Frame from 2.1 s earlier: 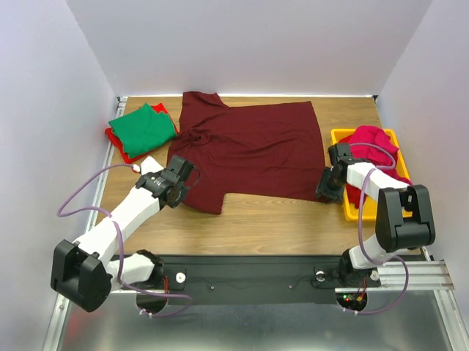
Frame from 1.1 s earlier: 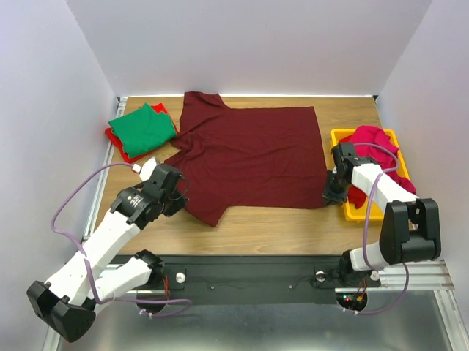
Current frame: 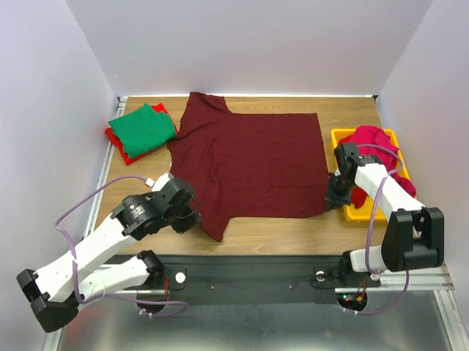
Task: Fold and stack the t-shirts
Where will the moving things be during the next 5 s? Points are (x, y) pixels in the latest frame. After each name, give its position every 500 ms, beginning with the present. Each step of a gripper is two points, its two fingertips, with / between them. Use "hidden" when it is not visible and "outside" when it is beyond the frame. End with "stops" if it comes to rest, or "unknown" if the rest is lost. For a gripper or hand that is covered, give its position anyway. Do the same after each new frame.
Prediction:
maroon t-shirt: (246, 163) (246, 160) (246, 152) (246, 147) (246, 145) stops
robot's left gripper: (201, 220)/(201, 220) (196, 190)/(196, 190) (207, 158)/(207, 158) (202, 135)/(202, 135) (199, 124)/(199, 124) (199, 123)/(199, 123) (188, 122)/(188, 122) (188, 122)/(188, 122) (178, 115)/(200, 107) (187, 144)/(209, 137) (194, 183)/(214, 176)
robot's right gripper: (327, 209)/(327, 209) (324, 182)/(324, 182) (323, 166)/(323, 166) (319, 152)/(319, 152) (319, 143)/(319, 143) (319, 145)/(319, 145) (321, 145)/(321, 145) (327, 145)/(327, 145) (321, 136)/(335, 140) (310, 138)/(326, 143) (304, 156)/(319, 161)

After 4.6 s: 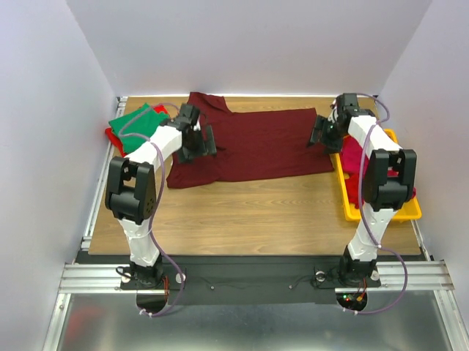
maroon t-shirt: (246, 143) (246, 143) (245, 144) (245, 144) (245, 145) (246, 162) (248, 177) (248, 179) (247, 187) (245, 197) (245, 197)
robot's left gripper: (193, 162)/(214, 156) (194, 182)/(214, 175) (184, 183)/(205, 176) (188, 151)/(208, 143) (196, 169)/(216, 162) (196, 187)/(217, 183) (188, 202)/(211, 198) (196, 185)/(217, 180) (189, 201)/(211, 195) (185, 201)/(208, 192) (178, 186)/(197, 173)
robot's right gripper: (307, 146)/(322, 152) (304, 156)/(319, 162) (310, 165)/(325, 169) (306, 153)/(321, 157) (299, 164)/(314, 167) (301, 192)/(318, 196) (305, 197)/(322, 201) (298, 178)/(314, 181) (302, 195)/(318, 199) (291, 174)/(308, 176) (225, 172)/(237, 169)

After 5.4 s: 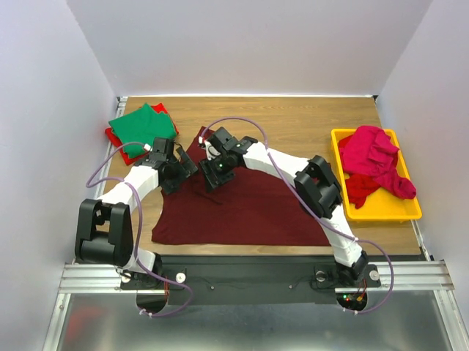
robot's left gripper: (180, 187)/(197, 172) (181, 193)/(198, 177) (182, 195)/(197, 178) (182, 193)/(196, 176) (180, 196)/(194, 178) stops
robot's right gripper: (208, 191)/(218, 186) (213, 188)/(216, 186) (215, 186)/(215, 186) (219, 182)/(219, 182) (223, 182)/(224, 182) (223, 182)/(224, 181) (212, 185)/(216, 183) (214, 189)/(218, 186) (216, 188)/(216, 188) (221, 185)/(221, 185) (226, 179)/(226, 179)

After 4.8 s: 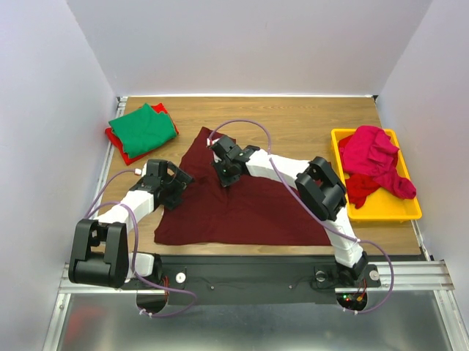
maroon t-shirt: (245, 197) (247, 195) (247, 195) (239, 196) stops
robot's left gripper: (180, 200)/(193, 181) (182, 200)/(194, 181) (182, 200)/(194, 181) (170, 199)/(185, 181) (164, 149)/(183, 135) (187, 130)/(206, 121) (191, 129)/(211, 121) (195, 133)/(213, 124) (195, 133)/(212, 124) (191, 133)/(206, 122) (192, 131)/(201, 125)
robot's right gripper: (225, 182)/(225, 182) (228, 176)/(228, 176) (248, 170)/(251, 169) (250, 164)/(263, 161) (283, 159)/(300, 160) (306, 156)/(322, 161) (309, 165)/(324, 170) (311, 157)/(325, 161) (318, 161)/(320, 161) stops

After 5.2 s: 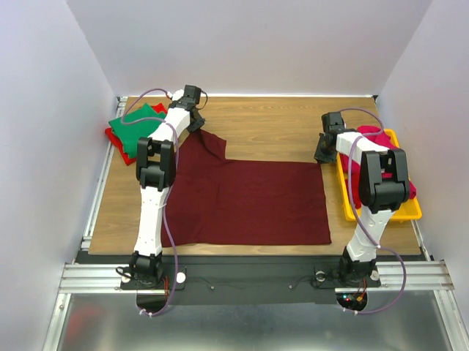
maroon t-shirt: (236, 197) (236, 197) (236, 197) (236, 198) (236, 201) (237, 209) (237, 213) stops
robot's left gripper: (194, 130)/(198, 127) (196, 129)/(196, 129) (194, 130)/(194, 130) (187, 127)/(187, 127) (179, 149)/(179, 149) (166, 174)/(166, 174) (160, 190)/(160, 190) (152, 217)/(169, 202) (159, 196)/(180, 182) (171, 173)/(191, 162) (170, 177)/(189, 165)
robot's right gripper: (319, 162)/(319, 162) (317, 162)/(317, 162) (319, 158)/(319, 158) (320, 163)/(320, 163) (325, 174)/(325, 174) (329, 182)/(329, 182) (331, 190)/(331, 190) (331, 193)/(340, 195) (299, 164)/(314, 166) (210, 175)/(220, 171) (193, 191)/(202, 185)

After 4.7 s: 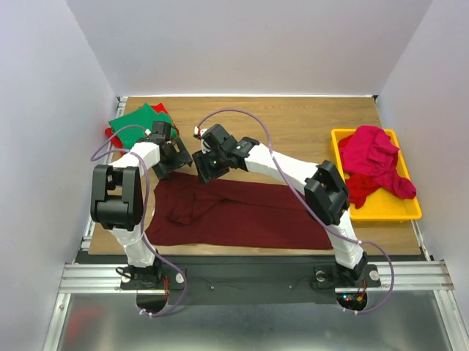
maroon t-shirt: (237, 214) (237, 214) (237, 214) (237, 214) (237, 214) (237, 213) (236, 212) (237, 211) (241, 205) (247, 198) (252, 191)
robot's left gripper: (170, 176)/(189, 165) (170, 176)/(189, 165) (170, 176)/(189, 165) (170, 176)/(189, 164) (170, 175)/(189, 164) (169, 173)/(188, 161) (170, 164)/(189, 153) (181, 192)/(201, 182) (196, 167)/(216, 159) (223, 137)/(243, 131) (209, 137)/(230, 130)
robot's right gripper: (200, 180)/(210, 175) (191, 196)/(200, 190) (200, 198)/(200, 198) (211, 203)/(211, 203) (217, 219)/(219, 217) (231, 215)/(239, 206) (276, 188)/(288, 184) (287, 196)/(299, 193) (285, 203)/(297, 201) (283, 203)/(295, 202) (282, 195)/(294, 192)

